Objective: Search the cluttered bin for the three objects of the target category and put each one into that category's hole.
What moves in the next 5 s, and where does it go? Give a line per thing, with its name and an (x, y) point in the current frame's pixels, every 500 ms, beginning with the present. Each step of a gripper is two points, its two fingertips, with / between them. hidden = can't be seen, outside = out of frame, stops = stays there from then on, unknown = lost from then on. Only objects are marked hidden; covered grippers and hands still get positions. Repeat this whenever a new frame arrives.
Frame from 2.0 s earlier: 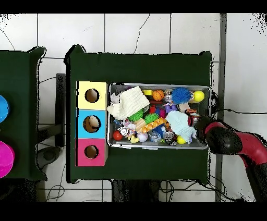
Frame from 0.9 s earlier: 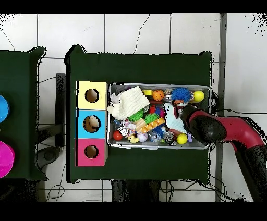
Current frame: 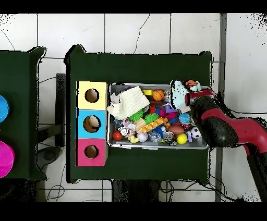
orange striped tiger toy: (191, 84) (190, 92) (182, 104) (178, 111) (180, 112) stops
light blue cloth: (181, 94) (182, 101) (175, 112) (173, 118) (174, 119) (174, 120) (174, 119) (174, 119) (171, 120) stops
robot gripper: (186, 84)/(196, 82) (185, 92)/(196, 90) (177, 104)/(187, 102) (174, 112)/(183, 109) (175, 112)/(185, 110) (176, 113)/(186, 110) (176, 112)/(186, 109) stops

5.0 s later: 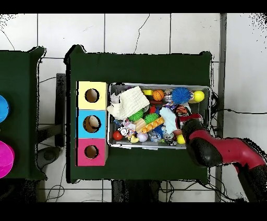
orange striped tiger toy: (181, 110) (181, 109) (181, 107) (181, 97) (177, 98) (163, 109) (147, 117) (129, 121) (110, 127) (94, 133) (94, 140)
light blue cloth: (170, 119) (170, 119) (171, 118) (174, 115) (176, 115) stops
robot gripper: (176, 110)/(187, 108) (176, 109)/(186, 107) (176, 107)/(186, 106) (176, 97)/(186, 95) (172, 98)/(182, 95) (158, 110)/(168, 107) (142, 118)/(152, 115) (125, 122)/(134, 119) (105, 128)/(114, 124) (89, 134)/(99, 130) (90, 141)/(99, 138)

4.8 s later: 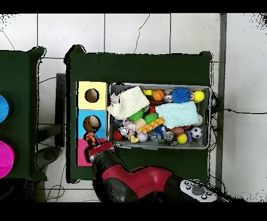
orange striped tiger toy: (91, 138) (99, 143) (99, 146) (98, 148) (98, 148) (96, 149) (94, 149) stops
robot gripper: (86, 139)/(96, 136) (94, 143)/(104, 141) (95, 146)/(104, 144) (94, 148)/(103, 146) (94, 148)/(103, 146) (91, 149)/(101, 147) (90, 150)/(99, 147) stops

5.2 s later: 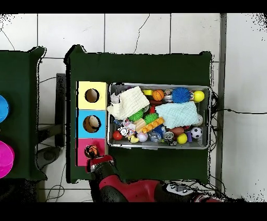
robot gripper: (88, 151)/(98, 148) (88, 151)/(98, 148) (88, 151)/(99, 148) (87, 151)/(102, 147) (86, 150)/(103, 146) (87, 150)/(104, 146) (88, 151)/(104, 149) (88, 152)/(104, 150) (91, 150)/(108, 148) (98, 144)/(116, 143) (107, 128)/(126, 128)

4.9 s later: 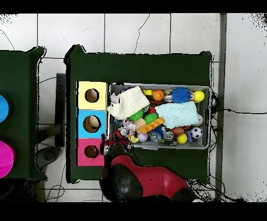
cream cloth: (129, 103) (129, 103) (129, 103) (129, 103) (129, 103) (129, 104) (129, 106) (128, 109) (127, 116) (127, 122) (128, 126)
purple spiky ball: hidden hidden hidden hidden hidden hidden (135, 95) (136, 97) (136, 104) (136, 99) (136, 96)
robot gripper: (105, 132)/(123, 132) (116, 114)/(134, 115) (116, 96)/(135, 95) (118, 88)/(137, 86) (119, 86)/(137, 84) (125, 89)/(140, 88) (131, 99)/(142, 98) (134, 104)/(141, 103) (134, 112)/(140, 111) (134, 120)/(140, 117) (136, 124)/(142, 121)

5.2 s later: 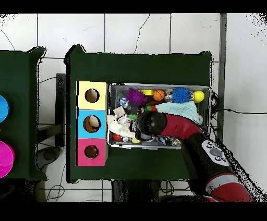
cream cloth: (128, 126) (130, 123) (130, 120) (131, 118) (132, 118) (143, 112) (161, 107) (166, 107) (163, 107) (163, 109) (166, 111)
robot gripper: (136, 124)/(142, 121) (139, 121)/(144, 118) (141, 119)/(147, 116) (143, 118)/(148, 115) (145, 117)/(150, 115) (164, 111)/(169, 108) (182, 110)/(187, 108) (182, 115)/(189, 110) (174, 119)/(186, 112) (172, 126)/(185, 121) (174, 132)/(188, 126)

